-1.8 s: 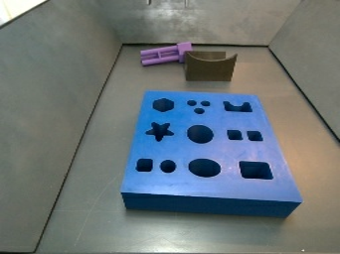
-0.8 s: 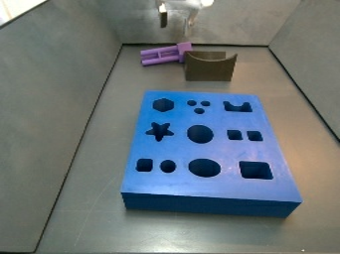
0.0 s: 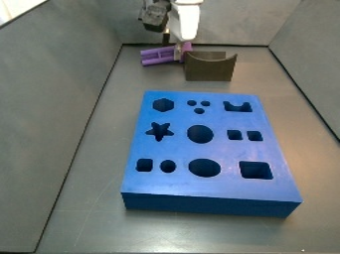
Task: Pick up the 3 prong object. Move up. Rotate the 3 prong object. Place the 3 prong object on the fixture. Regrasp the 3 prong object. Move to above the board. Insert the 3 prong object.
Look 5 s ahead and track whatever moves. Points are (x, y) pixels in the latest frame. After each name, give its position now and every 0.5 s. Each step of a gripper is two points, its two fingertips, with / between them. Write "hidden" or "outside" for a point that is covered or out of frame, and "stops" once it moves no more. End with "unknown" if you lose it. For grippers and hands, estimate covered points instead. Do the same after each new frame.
purple three-prong object: (167, 54) (167, 54) (167, 54) (168, 55) (168, 54) (168, 50) (169, 37) (161, 31) (151, 21) stops
gripper: (178, 59)/(167, 48) (175, 66)/(165, 55) (174, 67)/(164, 56) (171, 64)/(166, 59) (172, 64)/(167, 59) (172, 59)/(167, 54) (173, 48)/(168, 43) (161, 41)/(156, 35) (154, 32)/(151, 27) (152, 32)/(153, 27) (150, 32)/(156, 27)

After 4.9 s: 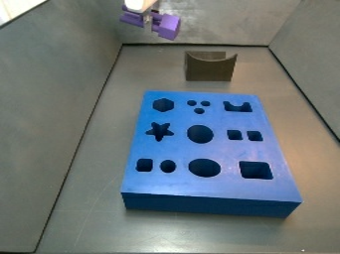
purple three-prong object: (152, 22) (153, 24) (154, 24) (153, 25) (152, 31) (151, 41) (151, 53) (152, 60) stops
gripper: (150, 32)/(155, 27) (148, 32)/(157, 27) (147, 31)/(159, 28) (146, 30)/(160, 29) (146, 30)/(159, 31) (146, 43)/(159, 44) (146, 55)/(159, 56) (147, 62)/(159, 63) (140, 60)/(167, 60) (139, 46)/(168, 47) (138, 36)/(168, 35)

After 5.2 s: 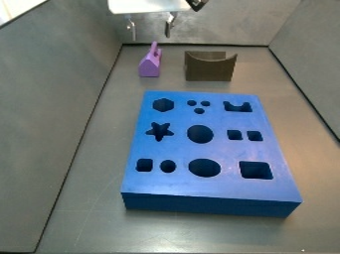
gripper: (138, 40)/(166, 38) (140, 44)/(164, 38) (143, 46)/(160, 36) (148, 47)/(156, 35) (153, 48)/(151, 35) (159, 47)/(146, 35) (163, 46)/(142, 36) (166, 44)/(139, 38) (167, 42)/(138, 39) (166, 48)/(137, 46) (166, 58)/(138, 56)

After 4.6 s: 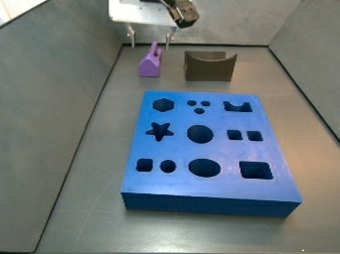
purple three-prong object: (151, 60) (151, 60) (151, 60) (151, 60) (151, 60) (151, 60) (151, 60) (151, 60) (151, 60) (151, 60) (151, 52)
gripper: (166, 50)/(137, 48) (166, 60)/(138, 58) (166, 66)/(139, 64) (166, 66)/(139, 64) (166, 66)/(139, 64) (166, 66)/(139, 64) (166, 66)/(139, 64) (166, 66)/(139, 64) (166, 66)/(139, 64) (166, 66)/(139, 64) (159, 59)/(146, 58)

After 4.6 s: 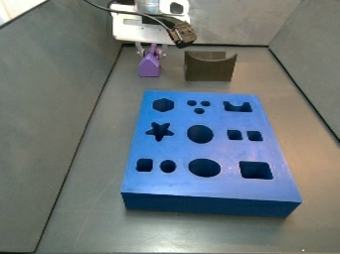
purple three-prong object: (151, 60) (151, 49) (151, 38) (150, 25) (149, 10) (156, 3) (169, 2) (182, 1) (195, 1) (209, 1) (216, 10)
gripper: (161, 66)/(144, 65) (159, 56)/(146, 55) (159, 45)/(146, 44) (160, 32)/(146, 31) (159, 17)/(145, 16) (159, 1)/outside (176, 3)/(160, 3) (191, 5)/(175, 5) (200, 6)/(184, 6) (217, 7)/(200, 9) (226, 7)/(209, 8)

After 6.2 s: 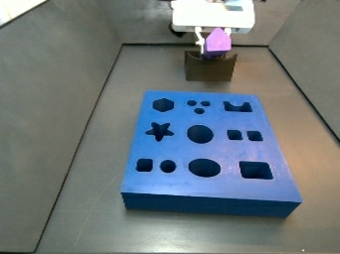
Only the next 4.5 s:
gripper: (220, 57)/(206, 56) (220, 58)/(206, 57) (233, 47)/(200, 47) (239, 19)/(203, 19) outside outside outside outside outside outside

